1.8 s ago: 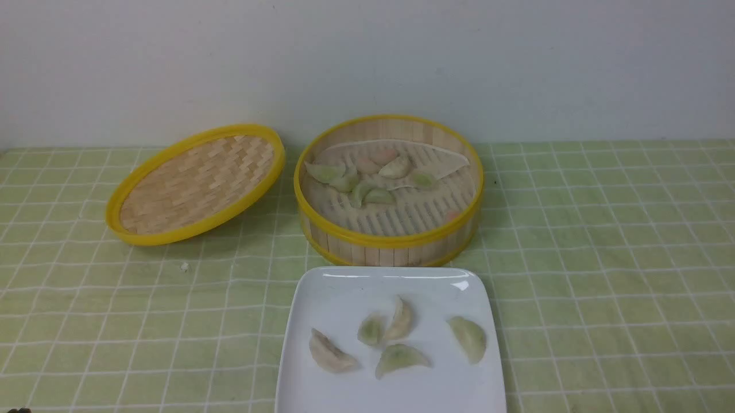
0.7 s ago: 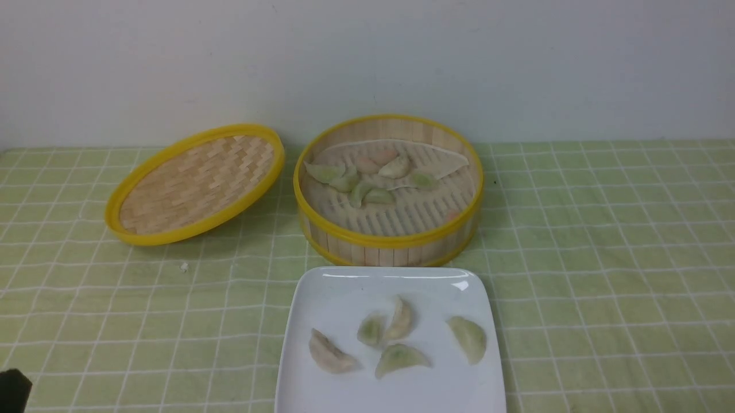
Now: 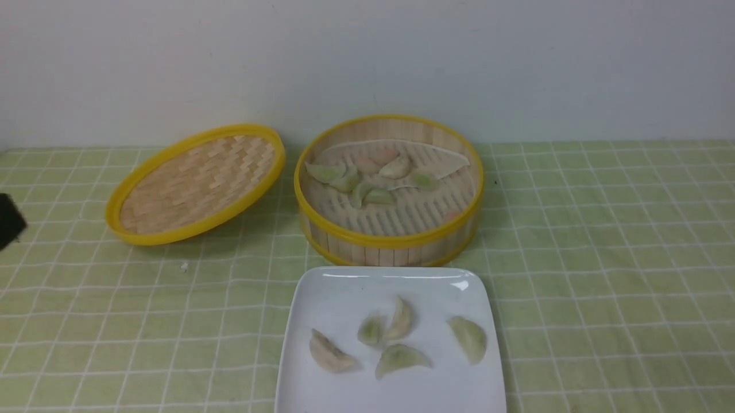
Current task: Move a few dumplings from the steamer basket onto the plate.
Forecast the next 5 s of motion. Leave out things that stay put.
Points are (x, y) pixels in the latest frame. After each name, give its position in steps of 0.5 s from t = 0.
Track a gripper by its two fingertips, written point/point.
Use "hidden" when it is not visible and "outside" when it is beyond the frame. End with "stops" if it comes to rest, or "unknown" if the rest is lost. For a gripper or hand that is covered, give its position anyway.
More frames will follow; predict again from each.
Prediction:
green dumpling: (361, 194) (361, 194) (361, 194) (361, 194) hidden hidden hidden hidden (358, 410) stops
green dumpling: (379, 197) (379, 197) (379, 197) (379, 197) hidden (371, 91) (370, 240) (382, 381) (389, 410) stops
robot's left gripper: (2, 216)/(2, 216) (174, 185)/(174, 185) (310, 149)/(310, 149) (349, 178)/(366, 186) (352, 190)/(370, 199) (338, 163)/(355, 171) (330, 174)/(352, 181) (360, 395)/(379, 412) (312, 370)/(344, 399) (240, 275)/(240, 275) (141, 227)/(141, 227)
robot's right gripper: outside outside outside outside outside outside outside (730, 210)/(730, 210) (562, 119)/(562, 119) (441, 141)/(457, 136) (410, 190)/(432, 176)

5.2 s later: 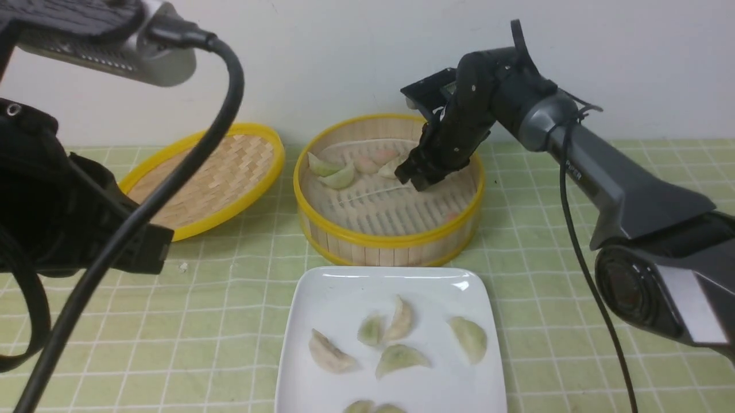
cream-white dumpling: (395, 168) (395, 168) (395, 168) (395, 168) (395, 168) (394, 169) (390, 172) hidden hidden hidden (399, 410)
robot's left gripper: (134, 225)/(134, 225) (124, 223)/(124, 223) (115, 222)/(115, 222) (115, 222)/(115, 222) (115, 222)/(115, 222) (108, 216)/(108, 216) (108, 216)/(108, 216) (108, 216)/(108, 216) (118, 225)/(118, 225) stops
robot's right gripper: (418, 185)/(429, 179) (439, 94)/(453, 90) (451, 307)/(467, 300) (407, 173)/(447, 159) (390, 135)/(420, 120) (390, 178)/(414, 158) (383, 180)/(397, 160) (391, 123)/(412, 106) (427, 229)/(455, 218) (410, 365)/(444, 346) (449, 307)/(491, 281)

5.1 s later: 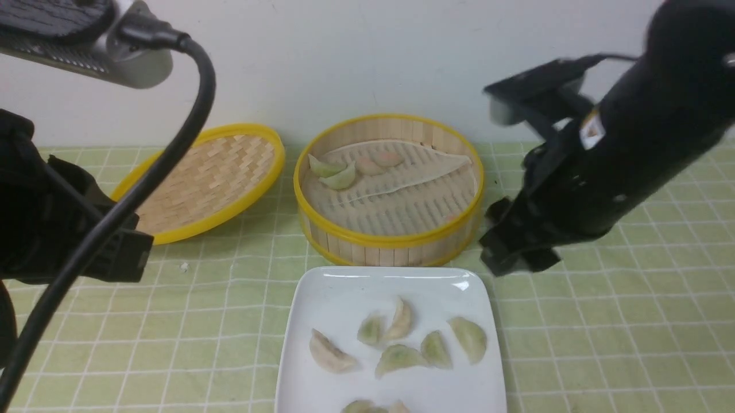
robot's left gripper: (121, 227)/(121, 227) (122, 228)/(122, 228) (118, 247)/(118, 247) (5, 243)/(5, 243) outside (7, 330)/(7, 330) outside outside stops
robot's right gripper: (493, 265)/(530, 243) outside outside outside outside outside outside outside outside outside outside

